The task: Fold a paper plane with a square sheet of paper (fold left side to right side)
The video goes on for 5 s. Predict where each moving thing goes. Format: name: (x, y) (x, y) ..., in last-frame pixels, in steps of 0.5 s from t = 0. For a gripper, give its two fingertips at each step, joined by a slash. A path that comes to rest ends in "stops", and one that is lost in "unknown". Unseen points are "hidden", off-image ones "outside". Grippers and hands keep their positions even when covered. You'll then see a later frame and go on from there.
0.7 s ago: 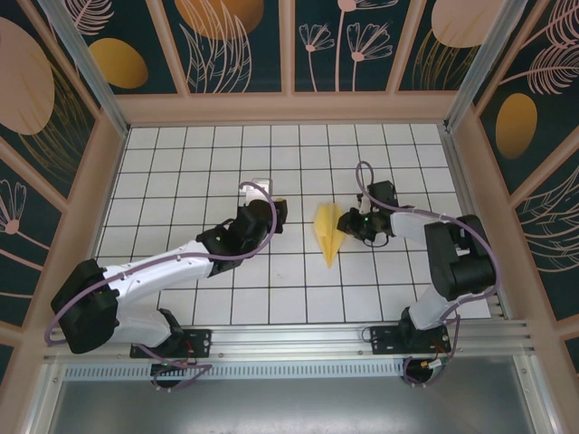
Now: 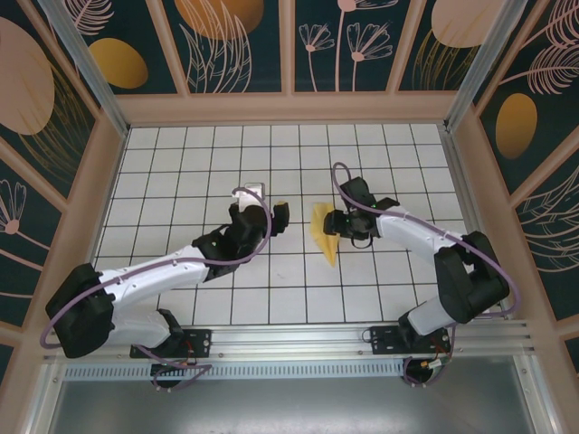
yellow paper plane: (327, 229) (327, 229) (327, 229) (326, 229) (326, 230) (335, 197) (334, 180) (329, 177) stops
robot's left gripper: (251, 203)/(280, 204) (245, 205)/(277, 205) (245, 206)/(277, 206) (245, 206)/(277, 206) (245, 206)/(277, 206) (243, 205)/(277, 205) (245, 206)/(278, 208) (248, 208)/(281, 211) (243, 207)/(276, 209) (197, 196)/(233, 191) (157, 200)/(191, 191)
robot's right gripper: (329, 229)/(347, 231) (309, 236)/(329, 234) (315, 239)/(333, 237) (318, 239)/(336, 237) (325, 241)/(335, 240) (337, 225)/(337, 225) (333, 186)/(333, 186) (329, 189)/(333, 189) (323, 185)/(336, 184) (375, 180)/(404, 188) (407, 199)/(434, 212)

